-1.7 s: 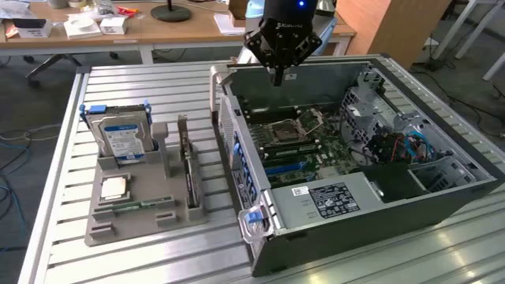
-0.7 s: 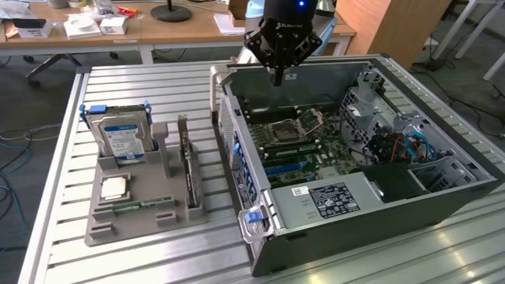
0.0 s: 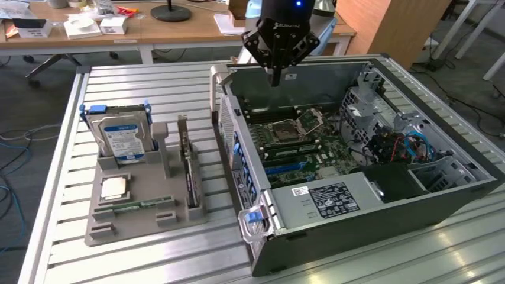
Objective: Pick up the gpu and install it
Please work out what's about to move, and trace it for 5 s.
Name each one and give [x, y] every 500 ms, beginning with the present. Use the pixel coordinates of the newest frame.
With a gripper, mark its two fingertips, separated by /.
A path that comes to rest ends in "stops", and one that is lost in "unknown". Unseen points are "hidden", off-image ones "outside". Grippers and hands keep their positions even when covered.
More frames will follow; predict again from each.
gripper: [272, 84]/[272, 84] [266, 84]/[266, 84] [258, 85]/[258, 85] [251, 86]/[251, 86] [244, 86]/[243, 86] [236, 87]/[236, 87] [229, 88]/[229, 88] [223, 89]/[222, 89] [216, 89]/[216, 89] [210, 90]/[210, 90] [205, 91]/[205, 91]

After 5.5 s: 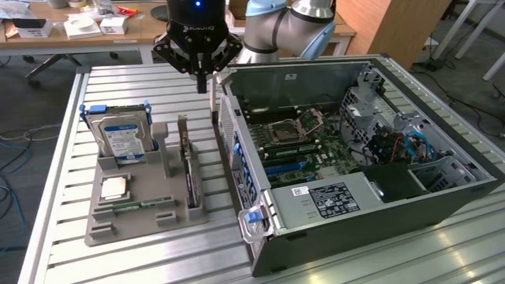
gripper: [201, 91]/[201, 91] [196, 92]/[196, 92] [191, 92]/[191, 92] [186, 93]/[186, 93] [186, 93]/[186, 93] [186, 93]/[186, 93] [186, 93]/[186, 93] [184, 95]/[184, 95] [184, 98]/[184, 98] [184, 102]/[184, 102] [185, 106]/[185, 106]

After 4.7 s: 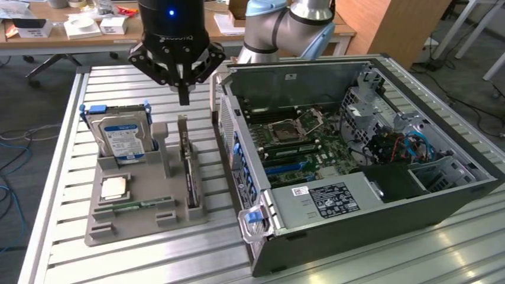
gripper: [185, 103]/[184, 103] [185, 107]/[185, 107] [184, 111]/[184, 111] [183, 114]/[183, 114] [182, 118]/[182, 118] [183, 122]/[183, 122] stops

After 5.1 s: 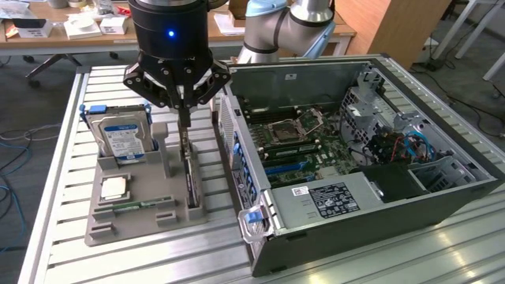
gripper: [185, 124]/[185, 124] [186, 124]/[185, 124] [192, 124]/[179, 125] [196, 123]/[174, 125] [196, 123]/[174, 125] [196, 122]/[174, 123] [195, 121]/[174, 123] [195, 123]/[174, 125] [196, 126]/[175, 127] [196, 129]/[175, 131] [196, 133]/[176, 135]

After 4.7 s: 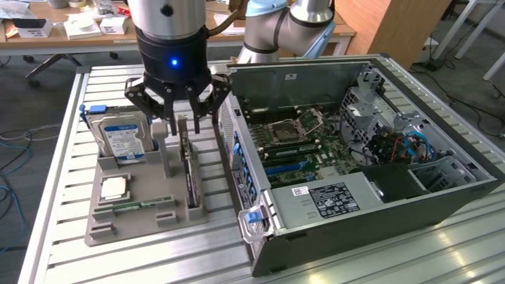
gripper: [196, 131]/[176, 132] [196, 134]/[176, 136] [196, 135]/[176, 137] [197, 139]/[177, 141] [197, 143]/[177, 145] [197, 147]/[178, 149] [198, 148]/[178, 150] [198, 150]/[178, 153] [198, 154]/[179, 156] [198, 157]/[180, 160] [198, 159]/[180, 161]

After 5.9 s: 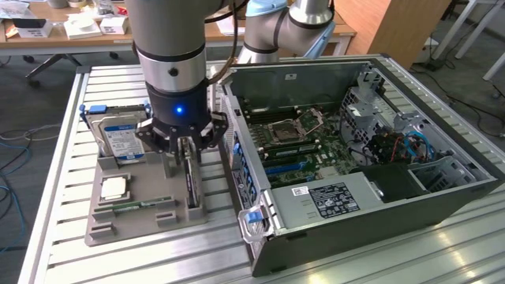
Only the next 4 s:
gripper: [198, 161]/[180, 163] [198, 164]/[180, 166] [198, 165]/[180, 167] [198, 166]/[180, 168] [198, 168]/[180, 170] [198, 170]/[181, 172] stops

